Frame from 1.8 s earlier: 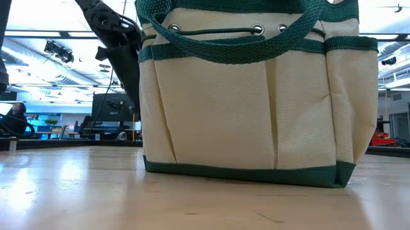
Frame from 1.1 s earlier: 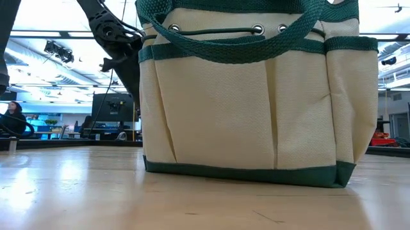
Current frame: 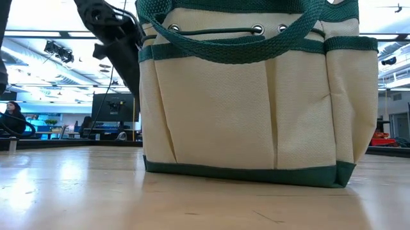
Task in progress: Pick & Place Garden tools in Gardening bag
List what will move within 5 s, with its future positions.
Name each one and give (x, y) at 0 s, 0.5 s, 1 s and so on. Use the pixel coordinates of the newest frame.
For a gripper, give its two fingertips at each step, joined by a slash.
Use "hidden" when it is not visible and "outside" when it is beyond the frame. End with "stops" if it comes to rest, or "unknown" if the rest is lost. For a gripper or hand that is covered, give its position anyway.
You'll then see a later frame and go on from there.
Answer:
red trowel with wooden handle: hidden hidden hidden hidden hidden hidden hidden (146, 40) (129, 10) (136, 0) hidden
left gripper: (155, 139)/(179, 133) (153, 139)/(177, 133) (148, 145)/(167, 140) (143, 152)/(156, 149) (163, 124)/(172, 120) (182, 87)/(188, 82) (183, 56)/(188, 51) (172, 33)/(177, 28) (154, 6)/(160, 3) outside outside

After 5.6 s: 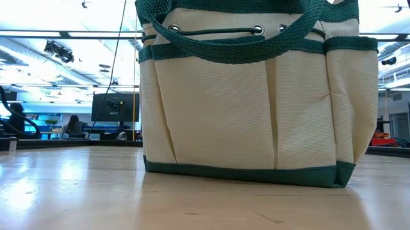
red trowel with wooden handle: hidden hidden hidden hidden hidden (208, 13) (211, 24) (215, 29) (217, 30) (242, 48) (273, 72)

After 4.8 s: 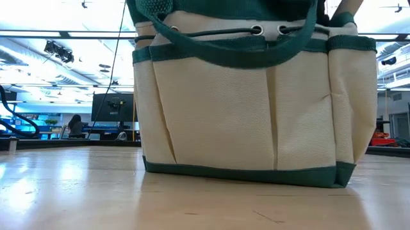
left gripper: outside outside outside outside outside outside (183, 83)/(202, 67) (163, 112)/(189, 99) (161, 120)/(187, 109) (161, 126)/(187, 117) (164, 129)/(190, 121)

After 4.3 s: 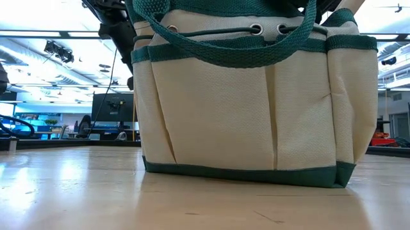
left gripper: (160, 125)/(186, 115) (163, 127)/(189, 119) (166, 130)/(192, 124) (165, 139)/(190, 133) (162, 148)/(182, 144) (161, 151)/(173, 149) (162, 150)/(168, 148) (159, 138)/(166, 136) (151, 113)/(158, 111) (161, 73)/(168, 70) (173, 48)/(179, 45)

